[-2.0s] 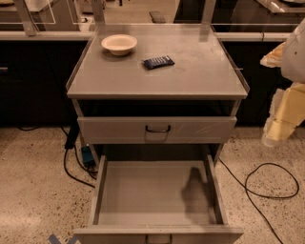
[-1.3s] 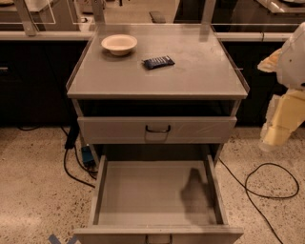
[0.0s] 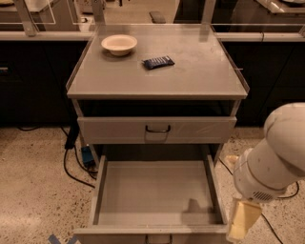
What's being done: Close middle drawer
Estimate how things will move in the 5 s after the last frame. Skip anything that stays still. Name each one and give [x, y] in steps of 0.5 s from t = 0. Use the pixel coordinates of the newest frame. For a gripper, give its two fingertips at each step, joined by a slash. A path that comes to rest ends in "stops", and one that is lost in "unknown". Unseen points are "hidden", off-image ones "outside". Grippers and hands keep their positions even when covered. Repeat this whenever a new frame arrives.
robot gripper: [228, 159]/[233, 237] [222, 182]/[229, 242] [217, 190]/[226, 242] [215, 197]/[223, 240] [214, 210]/[218, 231] [212, 222]/[214, 228] [210, 231]/[211, 237] [206, 235]/[207, 241] [204, 239]/[205, 242] outside outside

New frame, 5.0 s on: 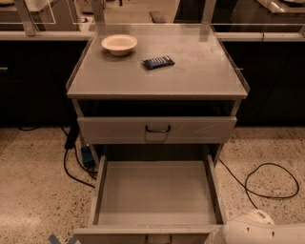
grey drawer with black handle: [158, 196] [158, 196] [158, 196] [158, 194] [157, 188] [157, 188] [157, 188] [157, 188] [157, 188] [157, 187] [157, 183]
robot gripper: outside [201, 239]/[202, 242] [199, 236]/[200, 242] [196, 231]/[198, 237] [195, 222]/[197, 227] [199, 223]/[200, 229] [200, 224]/[202, 230] [200, 223]/[201, 228] [199, 225]/[201, 231] [200, 226]/[201, 232] [202, 219]/[203, 225]

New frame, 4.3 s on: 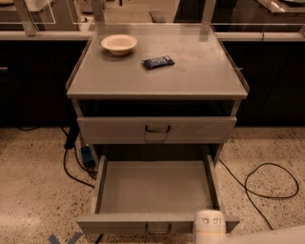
grey drawer with black handle: [157, 188] [157, 184] [157, 181] [157, 179] [157, 179] [158, 178] [158, 176] [158, 173] [157, 170] [158, 168] [158, 165]
robot gripper: [199, 229]/[201, 234] [201, 222]/[202, 227] [203, 214]/[204, 220] [204, 210]/[206, 215] [205, 210]/[206, 215] [205, 208]/[207, 214] [204, 205]/[205, 211] [203, 202]/[204, 207] [202, 197]/[204, 202] [202, 194]/[204, 199] [201, 189]/[203, 194]

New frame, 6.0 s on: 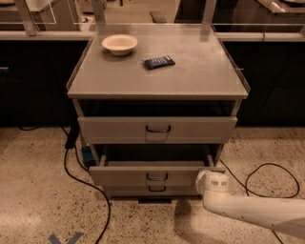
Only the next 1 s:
grey drawer with black handle: [157, 157] [157, 155] [157, 150]
robot gripper: [200, 177]/[201, 182] [199, 174]/[201, 179] [199, 164]/[200, 169]

